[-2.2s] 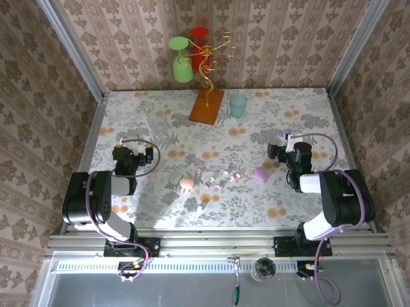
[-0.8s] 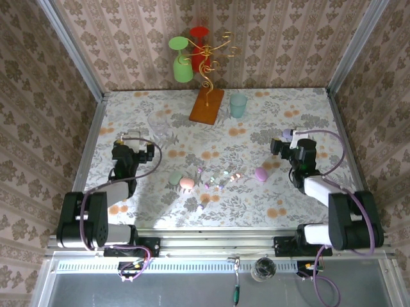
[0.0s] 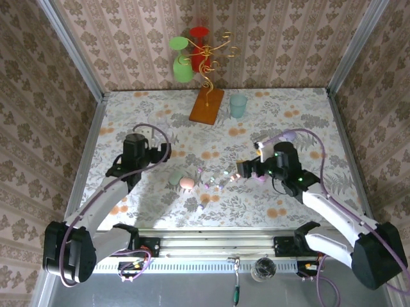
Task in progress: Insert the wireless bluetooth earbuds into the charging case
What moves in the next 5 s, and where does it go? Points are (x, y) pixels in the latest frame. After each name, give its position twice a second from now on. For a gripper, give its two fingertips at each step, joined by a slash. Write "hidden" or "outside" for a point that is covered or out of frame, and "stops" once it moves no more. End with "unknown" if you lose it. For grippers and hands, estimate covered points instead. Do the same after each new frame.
peach charging case: (187, 183) (187, 183) (187, 183) (187, 183) (187, 183) (190, 179) (200, 170) (210, 162) (214, 158) stops
robot's left gripper: (143, 143)/(166, 144) (132, 152)/(152, 145) (133, 156)/(152, 149) (133, 157)/(153, 150) (133, 157)/(153, 150) (134, 158)/(154, 151) (139, 152)/(160, 151) (174, 150)/(189, 166) (194, 157)/(201, 178) (208, 156)/(210, 173) (210, 156)/(212, 171)
robot's right gripper: (239, 161)/(257, 151) (194, 182)/(203, 162) (188, 186)/(193, 170) (187, 187)/(192, 171) (188, 189)/(191, 175) (189, 189)/(191, 180) (195, 183)/(198, 174) (213, 164)/(216, 156) (217, 166)/(220, 157) (216, 168)/(218, 159) (216, 168)/(217, 160)

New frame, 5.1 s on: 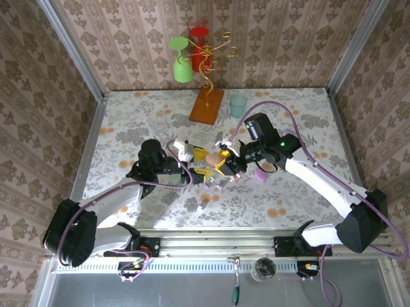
peach charging case: (214, 159) (214, 160) (215, 161) (215, 160) (215, 160) (214, 157) (212, 152) (209, 147) stops
robot's left gripper: (210, 157)/(212, 172) (212, 159)/(213, 172) (213, 161)/(213, 169) (213, 161)/(214, 169) (213, 161)/(213, 169) (212, 160)/(213, 167) (210, 153)/(211, 160) (208, 149)/(210, 156) stops
robot's right gripper: (216, 168)/(217, 160) (216, 169)/(217, 161) (217, 170)/(218, 162) (217, 167)/(220, 151) (218, 153)/(225, 138) (221, 159)/(228, 139) (240, 147)/(255, 138) (241, 166)/(252, 168) (230, 174)/(239, 178) (227, 172)/(235, 175) (228, 174)/(233, 176)

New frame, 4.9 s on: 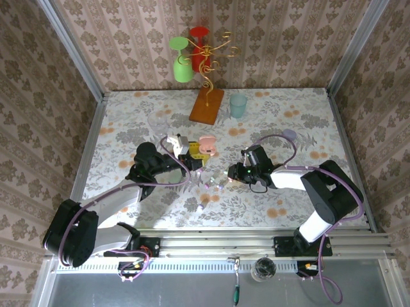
peach charging case: (207, 145) (207, 146) (207, 145) (206, 144) (212, 146) (221, 147) (229, 149) (228, 149) (220, 146) (199, 141) (191, 143)
peach earbud: (231, 179) (230, 181) (230, 180) (233, 178) hidden hidden hidden hidden (219, 149) (197, 145) (190, 147)
robot's left gripper: (205, 148)/(208, 155) (205, 149)/(208, 155) (205, 149)/(208, 155) (202, 145)/(206, 151) (212, 149)/(216, 155) (222, 152)/(226, 158) (226, 152)/(230, 158) (227, 152)/(231, 158) (219, 150)/(223, 156) (197, 144)/(202, 150) (189, 146)/(194, 152)
robot's right gripper: (228, 173)/(233, 175) (227, 177)/(231, 178) (226, 177)/(230, 178) (237, 169)/(241, 170) (251, 159)/(255, 161) (240, 149)/(244, 151) (228, 150)/(232, 151) (225, 151)/(230, 152) (234, 148)/(244, 149) (240, 159)/(252, 161) (234, 168)/(244, 168)

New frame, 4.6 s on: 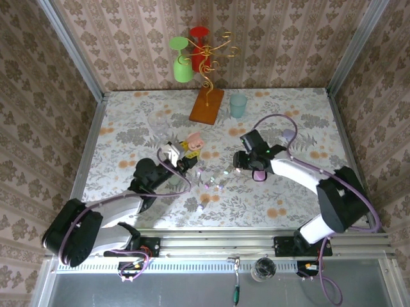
peach charging case: (195, 141) (190, 144) (190, 144) (178, 141) (168, 140) (168, 140) (168, 141) (171, 143) (181, 145) (198, 149) (206, 152)
peach earbud: (193, 145) (189, 148) (189, 148) (177, 146) (168, 144) (168, 145) (168, 146) (171, 148) (180, 149) (196, 153) (202, 155)
peach earbud: (238, 169) hidden (238, 169) hidden hidden hidden hidden hidden hidden (211, 154) (210, 155)
robot's left gripper: (193, 144)/(199, 150) (189, 147)/(194, 152) (188, 147)/(194, 152) (182, 146)/(188, 150) (166, 143)/(173, 147) (167, 145)/(173, 149) (167, 145)/(173, 149) (168, 146)/(174, 150) (180, 149)/(184, 154) (198, 151)/(201, 157) (205, 156)/(207, 163)
robot's right gripper: (237, 161)/(248, 162) (233, 167)/(243, 168) (230, 162)/(239, 163) (232, 164)/(242, 160) (232, 168)/(239, 162) (235, 168)/(240, 163) (238, 168)/(242, 163) (238, 168)/(241, 164) (234, 154)/(239, 152) (215, 152)/(219, 150) (210, 152)/(213, 150)

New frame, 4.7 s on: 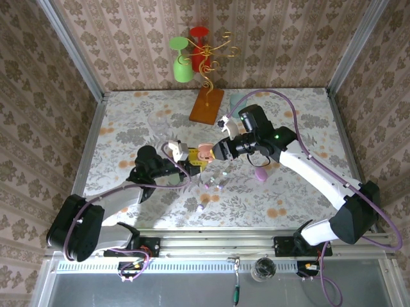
peach charging case: (206, 152) (206, 152) (206, 152) (206, 152) (206, 152) (205, 151) (204, 146) (202, 139) (204, 136) (204, 136) (225, 136)
robot's left gripper: (204, 155)/(206, 161) (205, 156)/(207, 162) (204, 155)/(206, 162) (204, 154)/(206, 161) (204, 155)/(206, 162) (203, 153)/(205, 160) (201, 148)/(204, 155) (200, 139)/(204, 146) (203, 136)/(207, 143) (203, 135)/(207, 142) (188, 138)/(203, 155)
robot's right gripper: (211, 153)/(214, 151) (210, 153)/(213, 151) (209, 155)/(212, 153) (208, 154)/(215, 151) (211, 139)/(222, 135) (204, 140)/(217, 137) (210, 138)/(222, 136) (207, 136)/(215, 141) (205, 132)/(208, 138) (207, 133)/(208, 136) (227, 133)/(229, 135)

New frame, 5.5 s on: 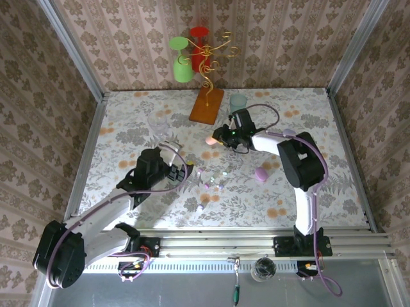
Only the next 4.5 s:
green charging case: (175, 178) (175, 178) (175, 178) hidden hidden hidden (209, 162) (215, 160) stops
robot's left gripper: (170, 150)/(190, 162) (166, 158)/(185, 167) (168, 159)/(186, 167) (168, 173)/(184, 180) (172, 179)/(179, 183) (179, 175)/(186, 179) (201, 158)/(206, 164) (213, 163)/(216, 171) (214, 163)/(217, 172) (205, 151)/(215, 171)
robot's right gripper: (213, 137)/(216, 139) (206, 137)/(215, 142) (218, 133)/(233, 138) (226, 144)/(241, 149) (226, 143)/(241, 148) (228, 142)/(243, 147) (230, 155)/(243, 161) (216, 158)/(226, 161) (215, 163)/(219, 164) (221, 153)/(224, 154)

